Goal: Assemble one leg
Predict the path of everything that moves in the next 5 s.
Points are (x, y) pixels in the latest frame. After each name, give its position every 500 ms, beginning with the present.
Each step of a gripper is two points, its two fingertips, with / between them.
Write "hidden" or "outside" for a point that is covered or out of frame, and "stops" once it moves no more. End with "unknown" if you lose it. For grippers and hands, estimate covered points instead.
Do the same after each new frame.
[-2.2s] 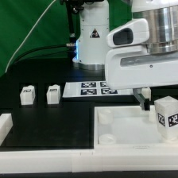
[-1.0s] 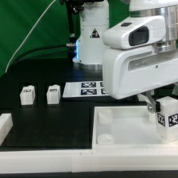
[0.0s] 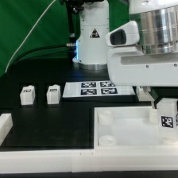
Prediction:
gripper: (162, 108)/outside (169, 107)/outside (171, 106)/outside (163, 105)/outside (157, 109)/outside (156, 112)/outside (165, 110)/outside (164, 110)/outside (163, 108)/outside (168, 107)/outside (173, 106)/outside

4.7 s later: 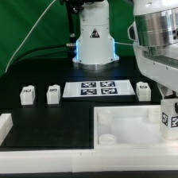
gripper: (172, 106)/outside (169, 104)/outside (158, 103)/outside (153, 108)/outside (152, 111)/outside (162, 109)/outside (163, 108)/outside (163, 108)/outside (170, 106)/outside (173, 104)/outside (163, 102)/outside

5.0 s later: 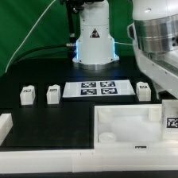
gripper: (163, 102)/outside (153, 110)/outside (151, 115)/outside (158, 115)/(176, 113) (160, 115)/(176, 113) (163, 114)/outside (171, 112)/outside (174, 111)/outside (165, 108)/outside (154, 110)/outside (150, 115)/outside

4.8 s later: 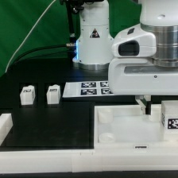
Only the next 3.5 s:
gripper: (151, 113)/outside (151, 115)/outside (160, 114)/(176, 113) (162, 113)/outside (168, 111)/outside (174, 111)/(176, 120) (175, 112)/(174, 120) (173, 107)/(176, 126)

